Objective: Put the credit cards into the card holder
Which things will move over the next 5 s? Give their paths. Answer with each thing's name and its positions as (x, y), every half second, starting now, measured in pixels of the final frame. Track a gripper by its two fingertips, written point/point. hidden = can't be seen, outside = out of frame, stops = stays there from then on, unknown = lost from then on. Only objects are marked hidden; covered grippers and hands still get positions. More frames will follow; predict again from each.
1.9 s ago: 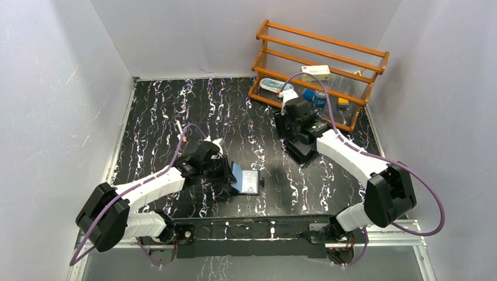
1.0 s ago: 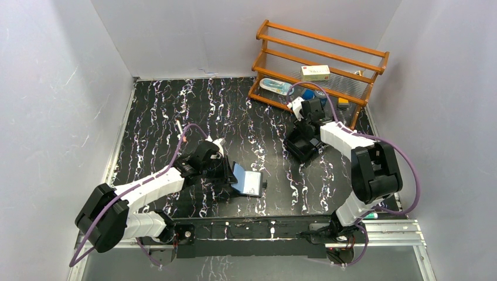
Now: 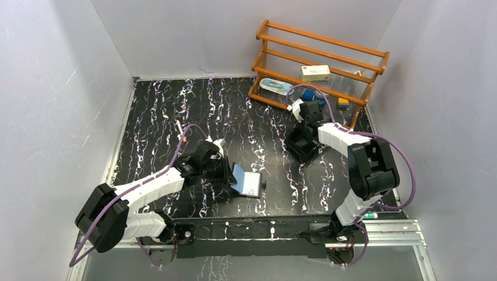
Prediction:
robot's right gripper: (314, 133)/(320, 128) (315, 131)/(320, 127) (316, 132)/(318, 131) (312, 133)/(321, 127) (312, 132)/(323, 123) (314, 132)/(323, 125) (317, 129)/(321, 126) (318, 128)/(320, 126) (319, 127)/(320, 126) (314, 126)/(314, 126) (289, 124)/(289, 124)

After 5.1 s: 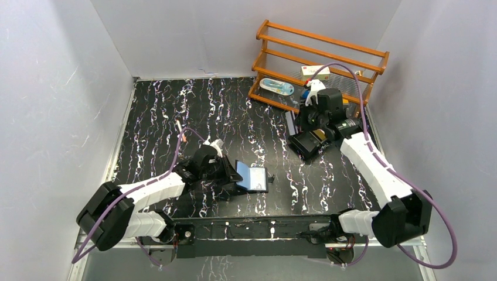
grey credit card with black stripe: (291, 123) (253, 159) (252, 172) (252, 177) (251, 179) (250, 179) (251, 179) (254, 179) stops
robot's left gripper: (242, 179)/(242, 179) (238, 182)/(241, 181) (234, 187)/(236, 186) (231, 189)/(232, 188) stops
robot's right gripper: (294, 122)/(294, 122) (256, 160)/(256, 160) (258, 172)/(258, 172) (257, 177)/(257, 177) (255, 177)/(255, 177) (253, 177)/(253, 177) (247, 178)/(251, 180) (251, 176)/(256, 178) (254, 176)/(259, 178) (258, 175)/(258, 175) (258, 176)/(258, 176)

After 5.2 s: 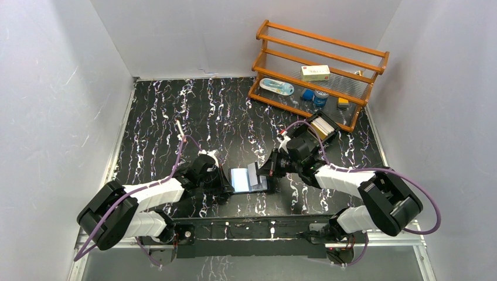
grey credit card with black stripe: (253, 174) (253, 175) (252, 177) (252, 179) (248, 179) (247, 179) stops
robot's right gripper: (258, 172)/(258, 172) (257, 174)/(257, 174) (256, 176)/(256, 176) (255, 178)/(255, 178) (251, 177)/(252, 178) (249, 177)/(251, 178) (248, 178)/(250, 178) (250, 178)/(252, 178) (250, 178)/(252, 178) (242, 176)/(254, 178) (242, 178)/(250, 179)

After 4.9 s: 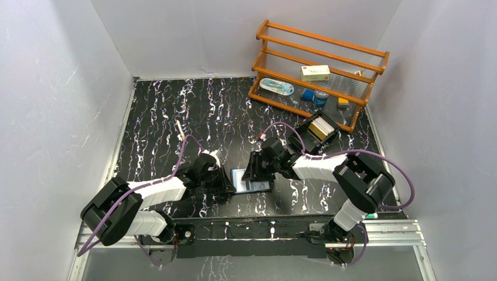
orange credit card with black stripe: (317, 132) (317, 132) hidden (318, 135) hidden hidden hidden (322, 134) (310, 125) (274, 135) (261, 143)
robot's left gripper: (236, 190)/(236, 190) (235, 191)/(235, 191) (235, 193)/(235, 193) (236, 193)/(236, 193) (236, 193)/(236, 193) (236, 193)/(236, 193) (236, 193)/(236, 193) (235, 191)/(237, 191) (231, 180)/(237, 179) (242, 156)/(247, 154) (249, 149)/(252, 148)
robot's right gripper: (242, 178)/(250, 180) (248, 172)/(259, 172) (286, 127)/(300, 124) (315, 131)/(327, 124) (317, 130)/(325, 124) (320, 128)/(324, 125) (322, 126)/(324, 125) (323, 125)/(323, 125) (304, 121)/(304, 121) (271, 135)/(271, 135) (266, 143)/(266, 143)

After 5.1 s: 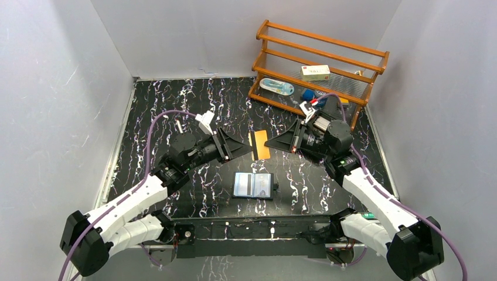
orange credit card with black stripe: (259, 145) (256, 150) (253, 162) (251, 174) (249, 186) stops
robot's left gripper: (249, 150)/(252, 148) (252, 149)/(252, 149) (244, 171)/(244, 171) (246, 182)/(246, 182) (247, 184)/(247, 184) (247, 185)/(247, 185) (248, 184)/(248, 184) (247, 181)/(247, 181) (248, 182)/(248, 182) stops
robot's right gripper: (266, 142)/(266, 142) (262, 147)/(264, 148) (272, 160)/(279, 162) (270, 181)/(278, 181) (270, 183)/(276, 184) (270, 183)/(274, 183) stops

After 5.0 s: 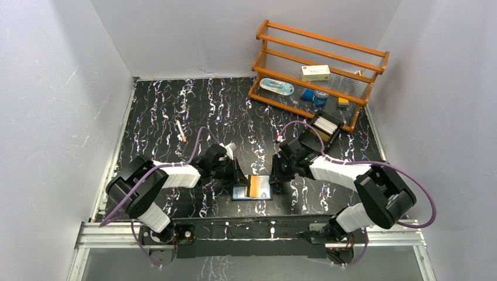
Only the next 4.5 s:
black card holder with clear blue sleeves: (252, 188) (250, 187) (248, 186) stops
robot's left gripper: (249, 185)/(249, 185) (250, 185)/(250, 185) (247, 183)/(252, 182) (243, 181)/(250, 180) (243, 182)/(250, 181) (248, 182)/(254, 180) (252, 181)/(259, 179) (242, 178)/(251, 177) (246, 180)/(255, 179) (249, 179)/(258, 177)

